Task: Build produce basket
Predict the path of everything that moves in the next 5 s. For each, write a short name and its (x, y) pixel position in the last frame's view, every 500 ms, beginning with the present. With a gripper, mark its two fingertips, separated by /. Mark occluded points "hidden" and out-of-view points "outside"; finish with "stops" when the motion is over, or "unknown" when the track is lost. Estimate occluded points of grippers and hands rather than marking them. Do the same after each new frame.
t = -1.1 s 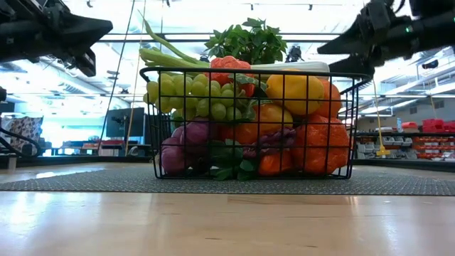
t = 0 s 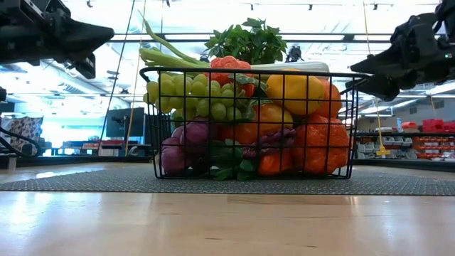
robot's left gripper: (114, 36)/(114, 35) (107, 31)/(106, 30) (107, 38)/(107, 38) (114, 59)/(113, 59) (111, 58)/(110, 58) stops
robot's right gripper: (349, 71)/(344, 87) (362, 64)/(347, 81) (354, 73)/(353, 73) stops

